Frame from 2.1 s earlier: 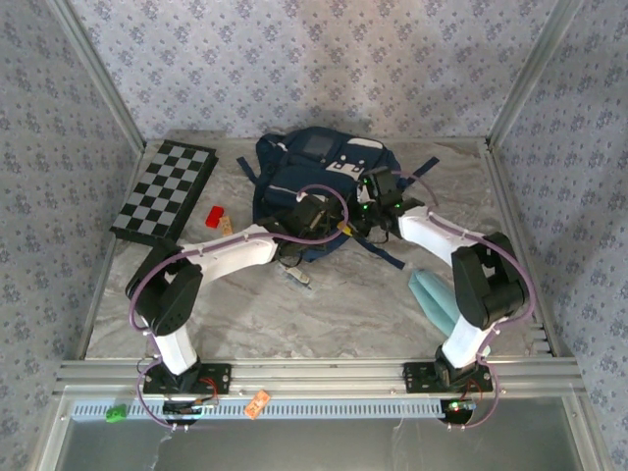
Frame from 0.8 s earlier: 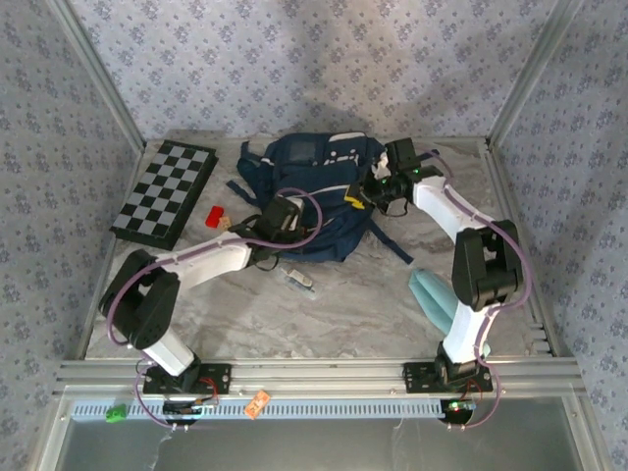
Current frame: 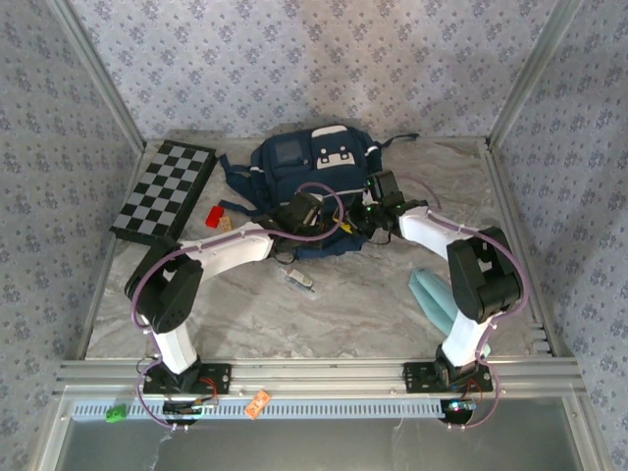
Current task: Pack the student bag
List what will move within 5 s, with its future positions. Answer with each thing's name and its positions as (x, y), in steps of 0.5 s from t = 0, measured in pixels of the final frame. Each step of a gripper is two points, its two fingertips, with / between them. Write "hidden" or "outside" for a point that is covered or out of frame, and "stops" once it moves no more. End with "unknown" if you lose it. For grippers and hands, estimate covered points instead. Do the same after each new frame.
robot's left gripper: (316, 232)/(316, 233) (287, 228)/(287, 228) (271, 212)/(271, 212) (257, 202)/(257, 202) (281, 214)/(281, 214) (291, 222)/(291, 222) (291, 222)/(291, 222) (292, 221)/(292, 221) (293, 225)/(293, 225) (280, 213)/(280, 213) (274, 219)/(287, 221)
robot's right gripper: (336, 218)/(340, 222) (340, 216)/(340, 216) (343, 211)/(343, 211) (359, 203)/(359, 203) (319, 219)/(330, 231) (317, 209)/(327, 225) (317, 212)/(328, 232) (326, 207)/(328, 211) (336, 211)/(336, 211) (340, 217)/(340, 217) (356, 213)/(375, 230)

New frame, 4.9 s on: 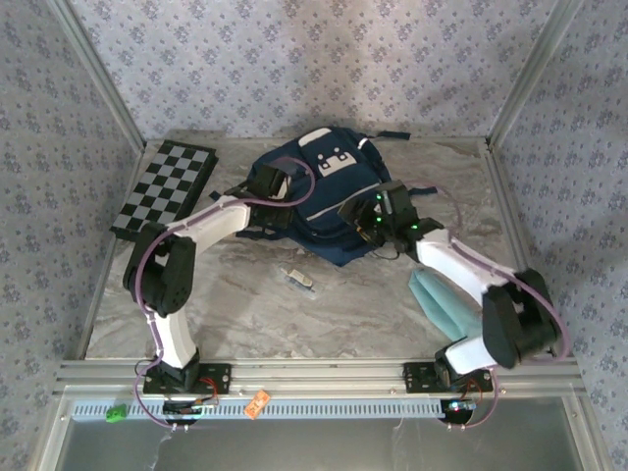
teal fabric pencil case: (446, 309) (428, 304) (409, 299) (395, 297) (387, 301) (379, 305) (380, 305) (389, 298) (398, 285) (396, 278) (389, 249)
robot's left gripper: (275, 214)/(285, 216) (300, 245)/(321, 245) (307, 252)/(332, 250) (305, 252)/(331, 248) (317, 262)/(340, 256) (300, 258)/(324, 250) (298, 257)/(322, 251) (301, 221)/(327, 229) (333, 202)/(352, 220) (346, 207)/(348, 209) (340, 173)/(341, 173)
robot's right gripper: (344, 213)/(359, 228) (422, 253)/(447, 279) (405, 273)/(428, 299) (360, 247)/(386, 269) (387, 288)/(417, 308) (359, 299)/(394, 308) (372, 315)/(395, 316) (395, 307)/(396, 308) (404, 298)/(404, 299) (401, 294)/(402, 295) (396, 263)/(397, 263)

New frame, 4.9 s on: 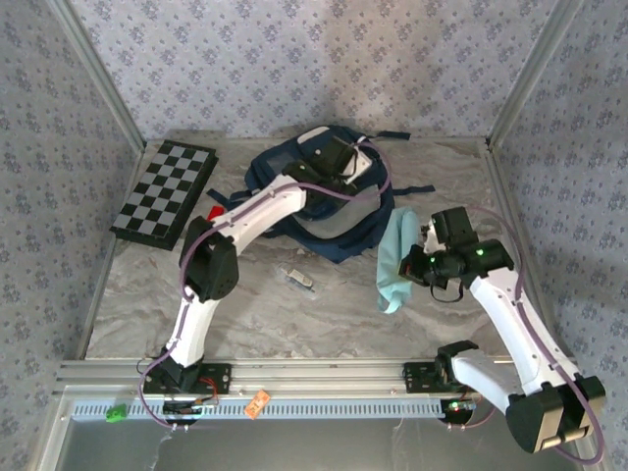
navy blue backpack: (324, 191) (327, 201) (331, 204) (332, 204) (332, 204) (332, 204) (333, 204) (334, 204) stops
teal fabric pencil case: (396, 259) (361, 208) (346, 193) (346, 195) (338, 196) (336, 196) hidden hidden hidden hidden hidden
robot's left gripper: (344, 186)/(344, 186) (337, 159)/(337, 159) (337, 158)/(337, 158) (338, 159)/(338, 159) (338, 159)/(339, 159) (339, 160)/(339, 160) (340, 161)/(341, 161) (344, 172)/(348, 174) (287, 188)/(302, 185) (272, 209)/(280, 200) (285, 210)/(289, 203)
robot's right gripper: (401, 273)/(402, 273) (364, 221)/(365, 222) (342, 208)/(343, 208) (347, 210)/(361, 214) (356, 186)/(364, 191) (350, 212)/(358, 216) (332, 217)/(339, 221) (351, 219)/(362, 223) (367, 245)/(384, 251) (328, 246)/(344, 252) (334, 237)/(349, 244)

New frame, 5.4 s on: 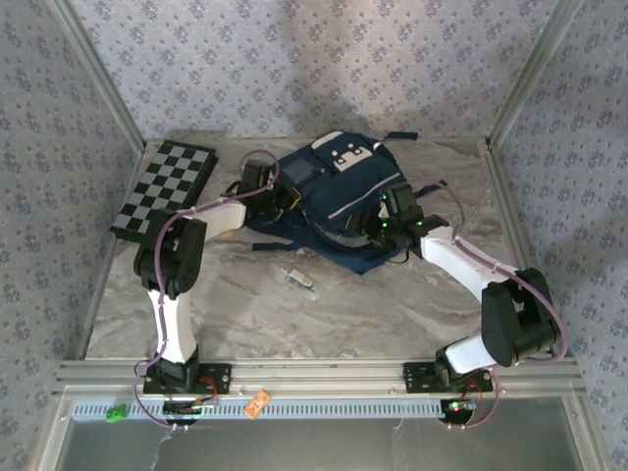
navy blue backpack: (339, 201) (355, 198) stops
robot's left gripper: (298, 199)/(298, 199) (320, 203)/(320, 203) (323, 197)/(323, 197) stops
robot's right gripper: (351, 226)/(367, 235) (383, 207)/(404, 218) (347, 241)/(368, 243) (332, 215)/(344, 220) (332, 218)/(339, 221) (327, 218)/(339, 222) (331, 218)/(339, 221) stops

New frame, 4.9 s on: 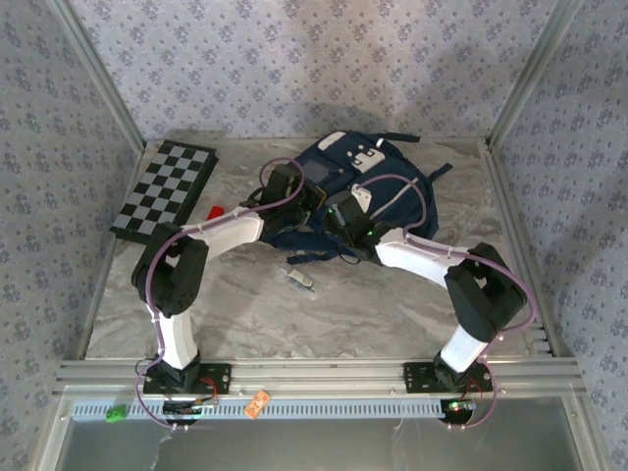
robot's right gripper: (332, 214)/(339, 217) (338, 216)/(338, 216) (359, 242)/(359, 242) (336, 231)/(346, 233) (334, 222)/(343, 225) (338, 217)/(344, 218) (340, 213)/(341, 214) (349, 222)/(350, 222) (371, 240)/(371, 240) (365, 243)/(366, 243) (363, 240)/(363, 240)

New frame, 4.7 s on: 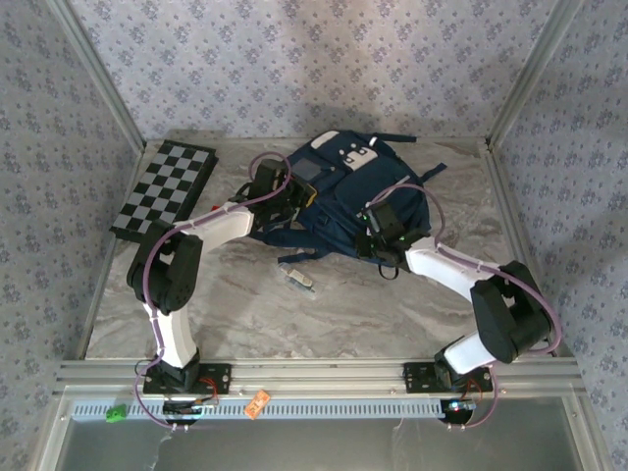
navy blue backpack: (351, 196) (348, 195) (348, 194) (346, 196) (345, 196) (345, 196) (344, 196) (343, 196) (342, 196) (339, 200) (338, 202)
robot's left gripper: (313, 194)/(313, 194) (310, 193)/(310, 193) (305, 183)/(307, 181) (314, 222)/(321, 210) (334, 223)/(335, 221) (336, 220)/(336, 220) (336, 217)/(336, 216) (333, 213)/(333, 213) (321, 207)/(321, 206) (281, 205)/(288, 192) (309, 229)/(313, 220)
robot's right gripper: (362, 242)/(366, 242) (368, 236)/(368, 236) (356, 239)/(357, 239) (352, 237)/(353, 237) (353, 239)/(354, 239) (351, 237)/(352, 237) (345, 236)/(353, 235) (349, 233)/(350, 233) (368, 241)/(368, 241) (327, 246)/(327, 246) (328, 245)/(328, 245)

